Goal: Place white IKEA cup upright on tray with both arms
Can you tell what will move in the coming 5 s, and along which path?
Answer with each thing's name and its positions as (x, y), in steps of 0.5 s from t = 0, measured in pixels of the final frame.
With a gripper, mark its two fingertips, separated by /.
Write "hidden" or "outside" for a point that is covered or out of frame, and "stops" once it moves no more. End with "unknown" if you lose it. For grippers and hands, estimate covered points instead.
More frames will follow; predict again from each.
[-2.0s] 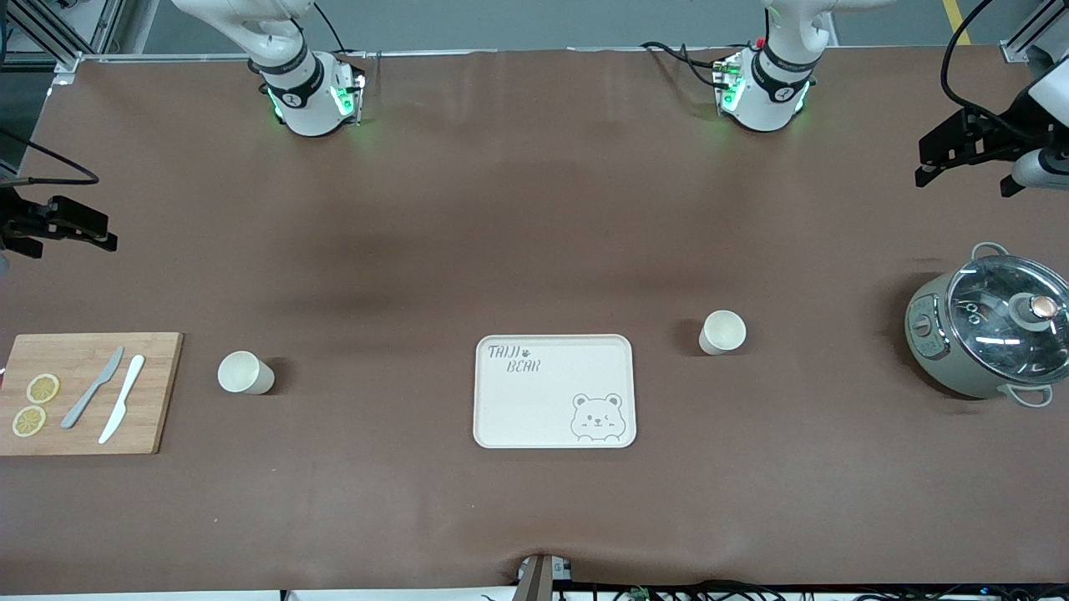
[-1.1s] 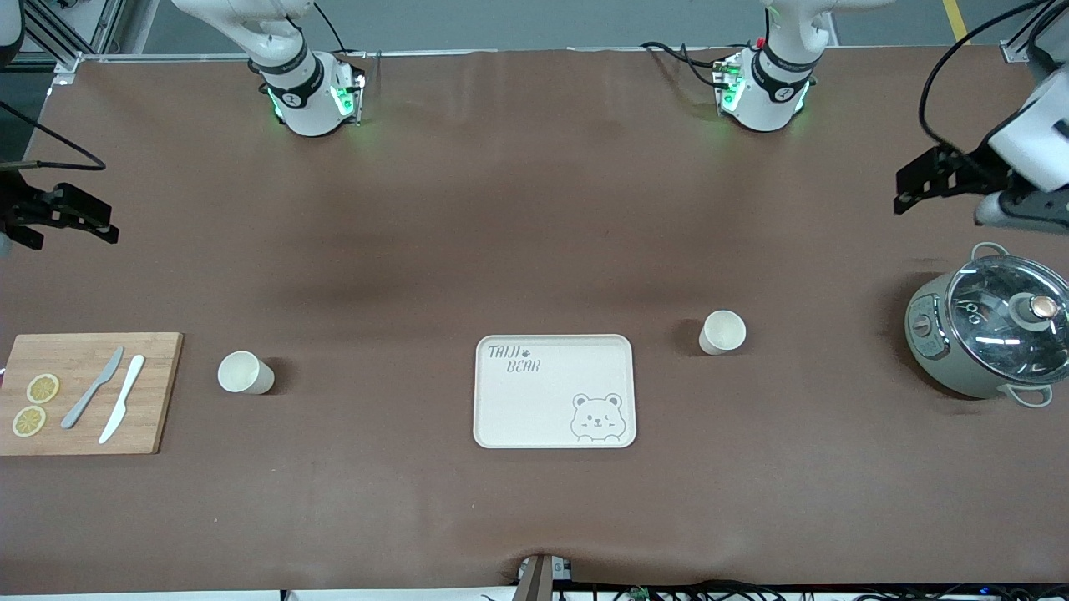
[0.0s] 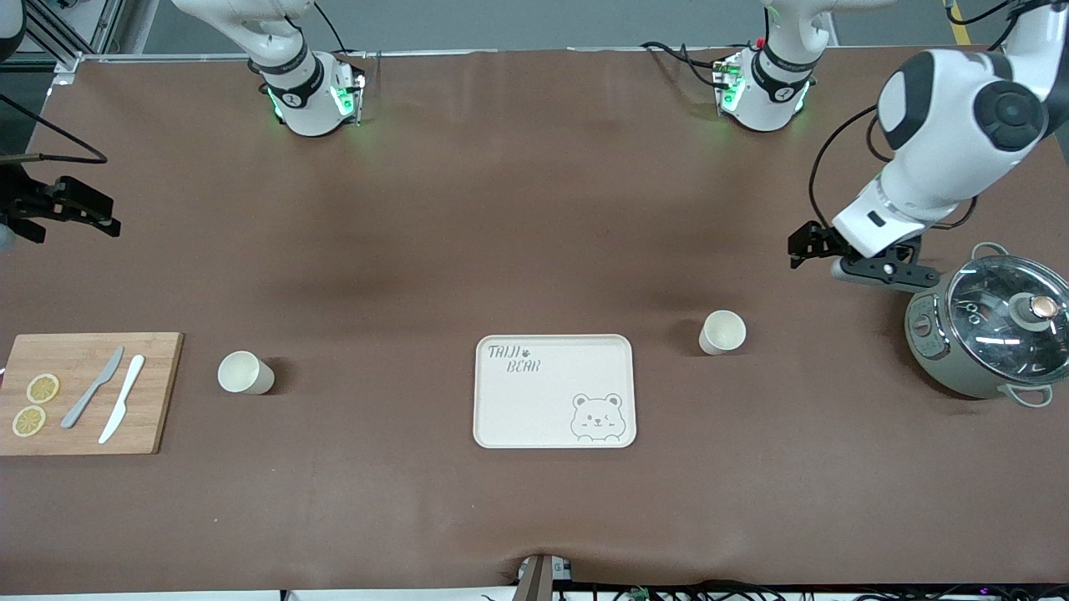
white cup: (722, 332) (722, 332) (722, 332) (722, 332) (722, 332) (722, 335) (722, 341) (723, 347) (694, 343) (655, 336) (629, 344)
robot's left gripper: (794, 265)/(848, 274) (751, 293)/(800, 302) (741, 314)/(788, 323) (729, 330)/(774, 338) (724, 330)/(768, 338) (720, 334)/(763, 342) (723, 341)/(743, 344) (734, 352)/(736, 353) (727, 351)/(729, 351) (670, 341)/(672, 341) (641, 346)/(643, 346)
robot's right gripper: (48, 237)/(117, 231) (61, 243)/(129, 236) (90, 285)/(154, 274) (126, 336)/(183, 326) (138, 364)/(189, 351) (162, 375)/(210, 362) (175, 384)/(222, 371) (180, 391)/(226, 376) (184, 398)/(229, 382) (184, 404)/(230, 387) (192, 401)/(237, 383)

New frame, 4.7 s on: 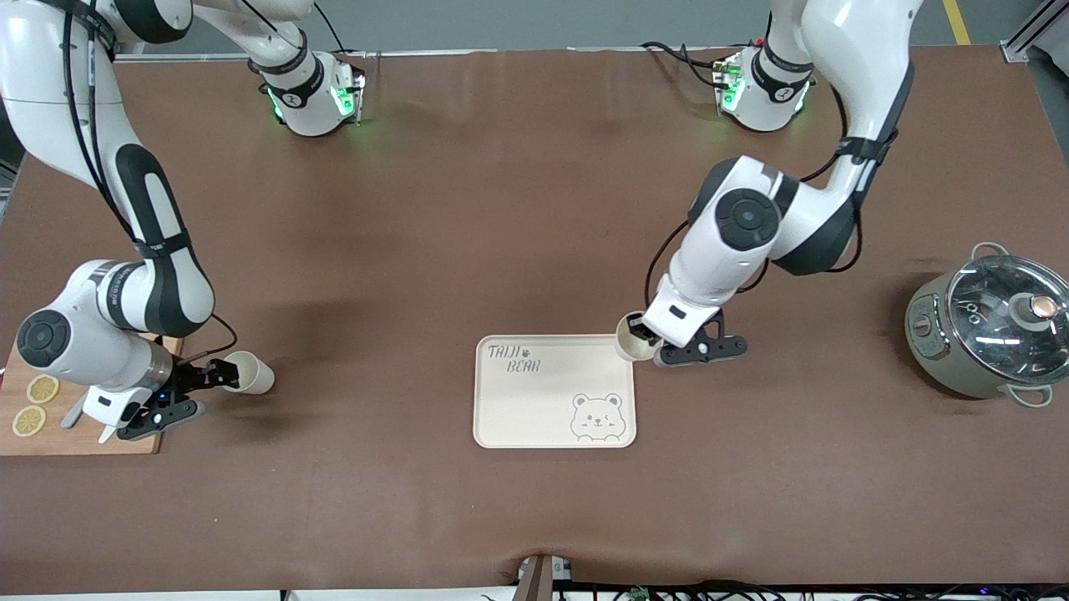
white cup: (638, 337) (620, 350) (603, 363) (601, 373) stops
robot's left gripper: (650, 341)/(652, 341) (624, 350)/(626, 350) (615, 367)/(617, 366) (614, 376)/(616, 376) (613, 381)/(614, 381) (609, 383)/(619, 382) (596, 389)/(635, 379) (608, 384)/(653, 370) (669, 378)/(719, 364) (780, 393)/(834, 384) (836, 376)/(891, 370)
robot's right gripper: (190, 401)/(235, 384) (192, 401)/(237, 383) (192, 402)/(237, 384) (192, 403)/(237, 384) (191, 403)/(237, 385) (194, 403)/(237, 386) (210, 401)/(236, 391) (215, 401)/(239, 390) (224, 397)/(232, 393) (227, 393)/(229, 392) (231, 391)/(232, 391)

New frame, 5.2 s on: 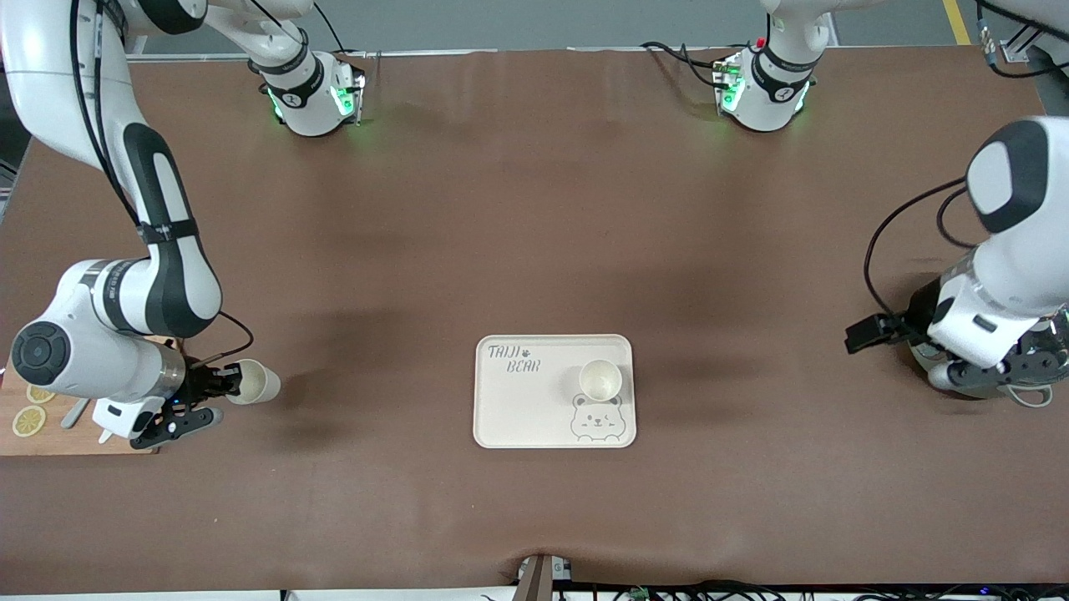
white cup: (252, 382) (323, 385) (382, 388) (439, 391) (492, 393) (506, 386) stops
robot's left gripper: (851, 347)/(908, 340) (862, 272)/(925, 268) (876, 230)/(946, 234) (901, 229)/(977, 237) (900, 212)/(975, 224) (900, 210)/(975, 221) (905, 211)/(980, 221) (905, 211)/(981, 221) (906, 211)/(981, 221) (910, 222)/(985, 232) (911, 226)/(987, 236)
robot's right gripper: (234, 391)/(236, 390) (300, 389)/(302, 389) (399, 390)/(400, 391) (452, 396)/(454, 397) (480, 392)/(481, 392) (493, 384)/(495, 384) (496, 381)/(498, 381) (498, 381)/(499, 381) (482, 383)/(506, 386) (453, 368)/(500, 375) (343, 302)/(402, 307)

